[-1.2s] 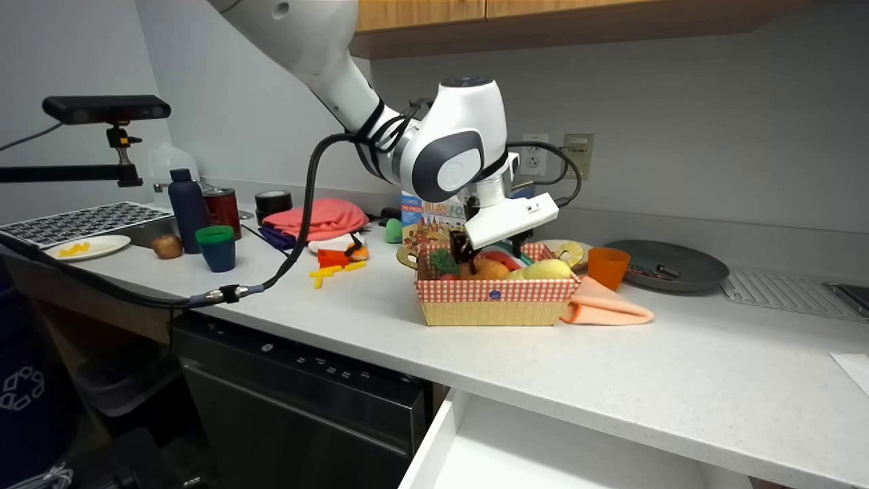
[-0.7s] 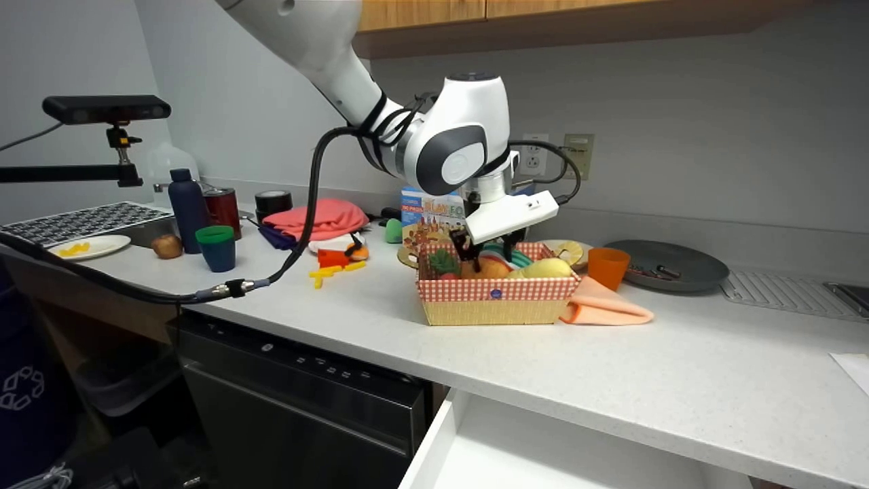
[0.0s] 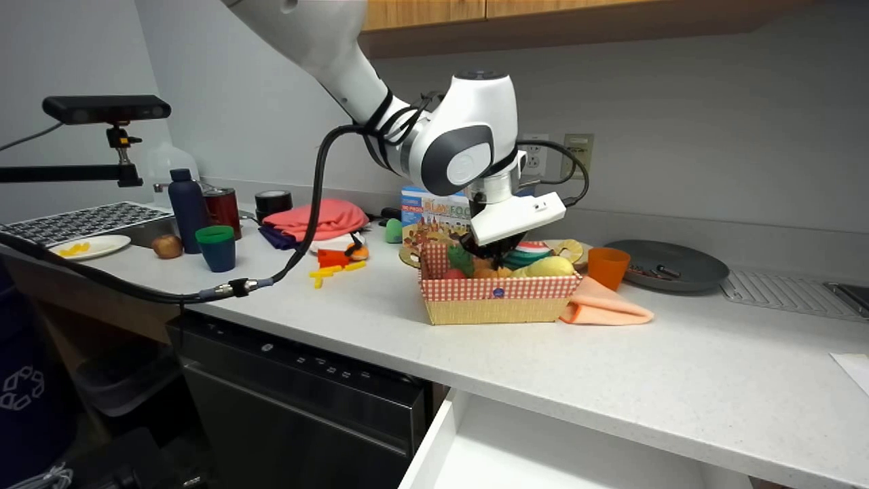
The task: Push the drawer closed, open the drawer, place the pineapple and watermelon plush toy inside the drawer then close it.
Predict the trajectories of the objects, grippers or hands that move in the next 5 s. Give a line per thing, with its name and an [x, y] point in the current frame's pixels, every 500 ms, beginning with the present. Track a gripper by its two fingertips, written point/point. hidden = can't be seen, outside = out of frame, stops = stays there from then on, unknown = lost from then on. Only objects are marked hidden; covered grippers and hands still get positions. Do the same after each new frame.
pineapple plush toy: [482, 268] [490, 265] [505, 265] [519, 288] [506, 368] [485, 457] hidden hidden hidden hidden hidden
watermelon slice plush toy: [521, 254] [530, 249] [550, 232] [568, 242] [577, 330] hidden hidden hidden hidden hidden hidden
gripper: [498, 268]/[497, 268] [504, 261]/[503, 262] [522, 226]/[521, 227] [534, 263]/[532, 264] [527, 340]/[525, 340] [510, 416]/[504, 416] [535, 422]/[482, 416] [543, 377]/[466, 374] [543, 380]/[466, 377] [537, 467]/[450, 451] outside

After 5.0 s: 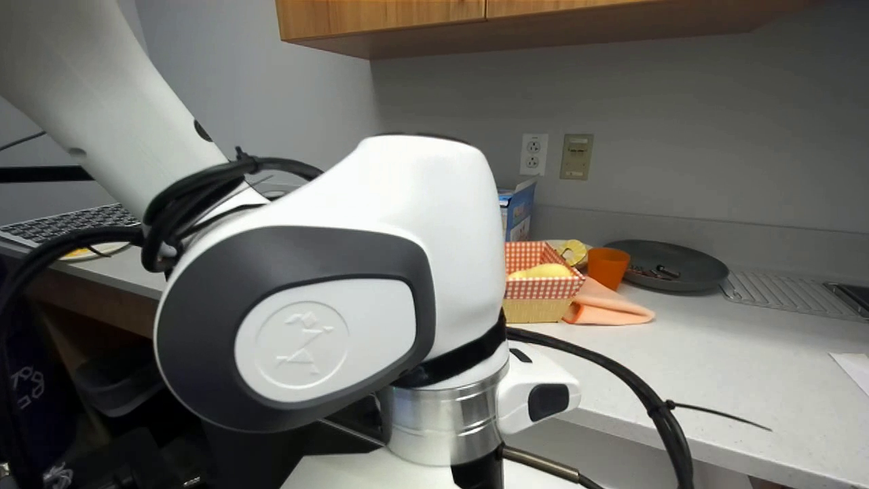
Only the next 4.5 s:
gripper: outside outside outside outside [514, 442]/[455, 424] [537, 454]/[473, 434] [540, 417]/[471, 403] [530, 361]/[459, 354] [521, 357]/[448, 349] [521, 359]/[447, 351]

